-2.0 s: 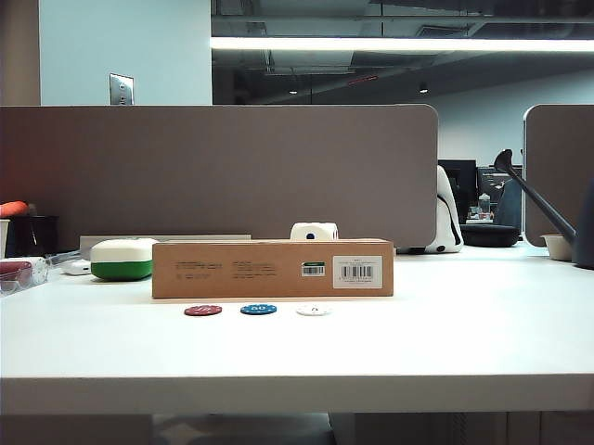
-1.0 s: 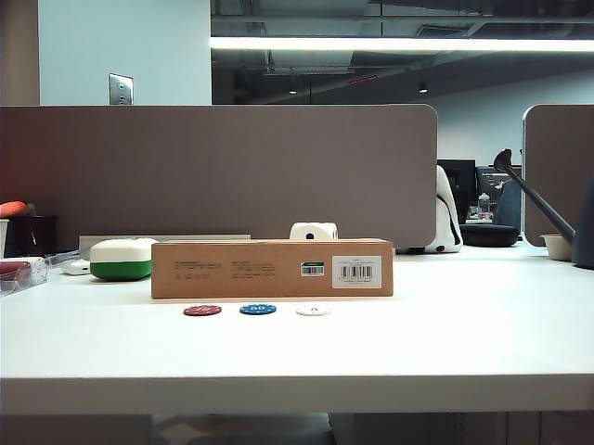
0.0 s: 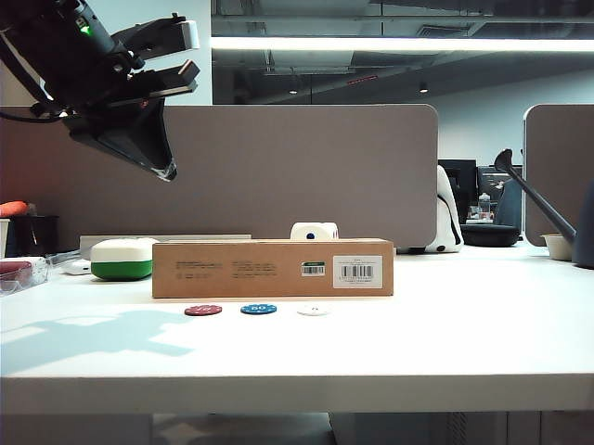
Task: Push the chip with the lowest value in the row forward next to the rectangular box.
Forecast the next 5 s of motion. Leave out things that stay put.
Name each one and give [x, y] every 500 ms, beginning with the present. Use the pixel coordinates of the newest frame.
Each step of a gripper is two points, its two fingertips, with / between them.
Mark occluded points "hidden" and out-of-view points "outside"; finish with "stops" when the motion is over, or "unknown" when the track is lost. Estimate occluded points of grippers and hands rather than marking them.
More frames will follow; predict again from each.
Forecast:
robot's right gripper: outside outside outside outside [426, 125]/[426, 125] [310, 278]/[310, 278] [326, 317]/[326, 317] [321, 319]/[321, 319] [311, 319]/[311, 319] stops

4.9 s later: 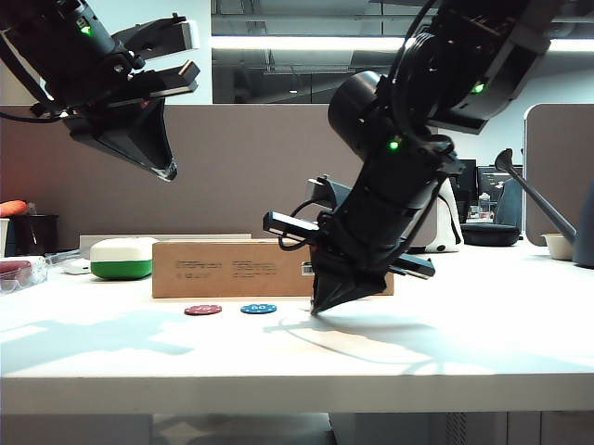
robot's left gripper: [173, 175]/[173, 175] [173, 175]/[173, 175] [173, 175]/[173, 175] [173, 175]/[173, 175] [173, 175]/[173, 175] [173, 175]/[173, 175] [173, 175]/[173, 175] [173, 172]/[173, 172] [147, 95]/[147, 95] outside outside
robot's right gripper: [317, 317]/[317, 317] [311, 314]/[311, 314] [330, 312]/[330, 312] [323, 311]/[323, 311] [320, 309]/[320, 309] [341, 303]/[341, 303] [358, 228]/[358, 228] [315, 112]/[315, 112] [324, 7]/[324, 7] outside outside

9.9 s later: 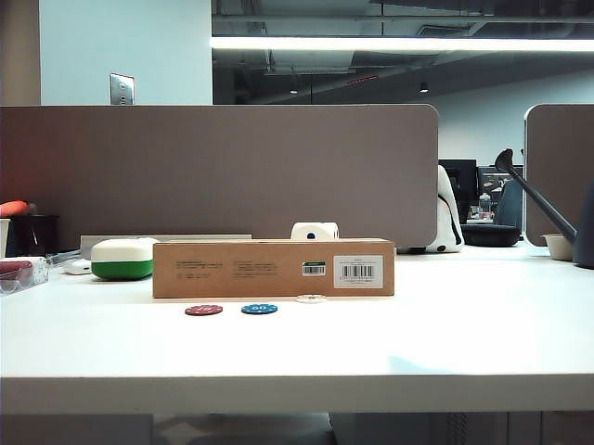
robot's right gripper: outside outside [565, 2]/[565, 2] outside outside outside outside outside outside outside outside

